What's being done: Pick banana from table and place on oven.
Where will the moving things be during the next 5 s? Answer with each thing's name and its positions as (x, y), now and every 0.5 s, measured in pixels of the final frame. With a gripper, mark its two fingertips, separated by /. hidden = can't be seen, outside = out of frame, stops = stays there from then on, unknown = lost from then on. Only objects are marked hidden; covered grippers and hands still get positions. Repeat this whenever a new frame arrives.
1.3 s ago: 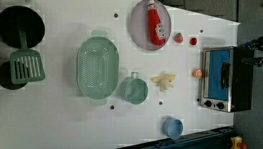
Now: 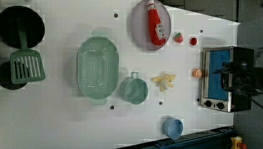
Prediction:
peeled toy banana: (164, 82) (164, 82) (164, 82) (164, 82) (166, 79) (171, 76) (213, 74) (248, 72) (257, 74) (255, 75) (253, 75)
robot gripper: (212, 73)/(222, 89) (190, 72)/(200, 87) (172, 70)/(182, 83) (159, 80)/(169, 92) (162, 81)/(170, 86) (166, 79)/(173, 83) (206, 76)/(212, 81) (243, 72)/(249, 77) (253, 75)/(260, 80) (252, 76)/(260, 83) (254, 76)/(261, 86)

